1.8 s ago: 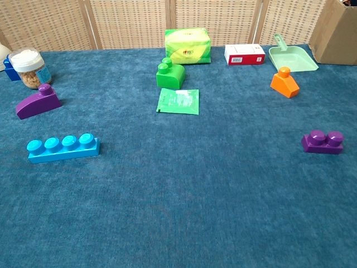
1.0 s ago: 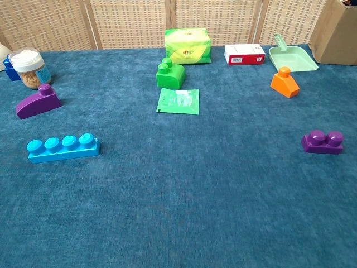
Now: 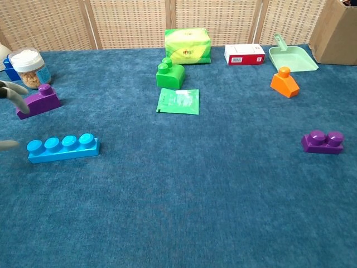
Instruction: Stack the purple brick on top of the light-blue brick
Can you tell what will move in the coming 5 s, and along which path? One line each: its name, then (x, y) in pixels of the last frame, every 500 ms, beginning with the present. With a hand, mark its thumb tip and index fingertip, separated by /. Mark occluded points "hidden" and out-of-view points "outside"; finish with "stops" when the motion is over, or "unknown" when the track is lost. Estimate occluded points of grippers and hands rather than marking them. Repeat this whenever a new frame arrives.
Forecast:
light-blue four-stud brick: (64, 149) (64, 149) (63, 149) (63, 147) (74, 127) (97, 111) (132, 107) (161, 108) (178, 110) (187, 114) (189, 120)
left robot hand: (18, 144)/(27, 112) (52, 156)/(62, 126) (67, 157)/(70, 134) (77, 155)/(75, 135) (87, 135)/(88, 115) (108, 120)/(111, 99) (143, 115)/(146, 95) (172, 117)/(171, 96) (190, 120)/(188, 100) (199, 124)/(196, 104) (202, 125)/(199, 108)

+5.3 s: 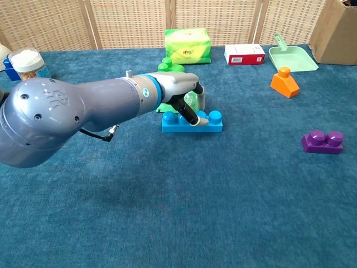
left robot hand: (208, 122)/(202, 109) (209, 110)/(204, 98) (200, 88)/(197, 72) (83, 51)/(91, 31) outside outside outside outside outside outside outside
right robot hand: outside outside outside outside outside (342, 137)/(322, 103) (326, 143)/(309, 111) (328, 146)/(313, 117) (329, 153)/(315, 125) (326, 154)/(315, 129) (320, 150)/(313, 130)

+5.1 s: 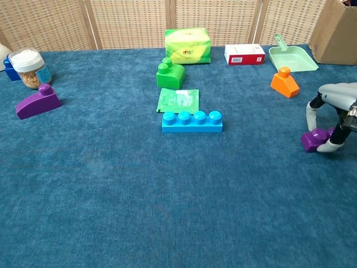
purple two-stud brick: (321, 140) (317, 134) (297, 117) (274, 111) (253, 107) (232, 103) (218, 104) (212, 106) (209, 109) stops
right robot hand: (319, 149)/(313, 131) (315, 145)/(308, 125) (294, 126)/(288, 108) (270, 119)/(266, 101) (248, 116)/(245, 97) (228, 112)/(224, 93) (215, 114)/(210, 94) (209, 117)/(204, 97) (206, 119)/(200, 100) (206, 119)/(201, 100) (208, 117)/(203, 98)

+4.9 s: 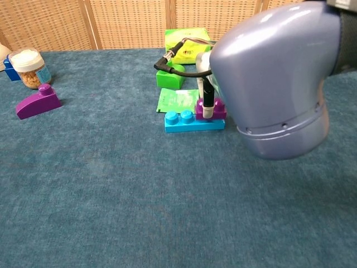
left robot hand: outside outside outside outside outside outside (76, 59)/(106, 57) (155, 63)/(176, 58) (204, 91)/(217, 79) (226, 110)/(234, 92) (232, 122)/(238, 102)
right robot hand: (208, 117)/(202, 98) (211, 115)/(205, 95) (210, 105)/(205, 81) (207, 83)/(207, 55) (256, 74)/(253, 43) (326, 70)/(322, 36) outside outside outside outside outside

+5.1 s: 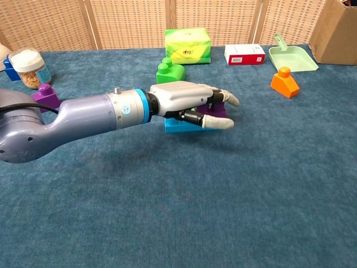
light-blue four-stud brick: (195, 121) (195, 121) (195, 121) (195, 121) (193, 122) (191, 123) (191, 123) (187, 123) stops
purple two-stud brick: (210, 110) (211, 111) (210, 110) (210, 110) (209, 111) (207, 113) (207, 113) (203, 115) (201, 116) stops
left robot hand: (233, 124)/(238, 104) (230, 130)/(238, 108) (240, 107)/(245, 87) (245, 118)/(247, 97) (241, 128)/(244, 106) (238, 130)/(243, 107) (238, 134)/(245, 109) (233, 137)/(241, 111) (231, 138)/(240, 111) (229, 141)/(238, 113) (229, 137)/(238, 110)

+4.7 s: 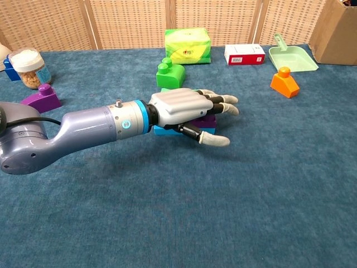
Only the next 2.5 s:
left robot hand: (228, 142)/(238, 114) (230, 133)/(238, 108) (234, 88)/(243, 64) (130, 22)/(151, 3) outside outside

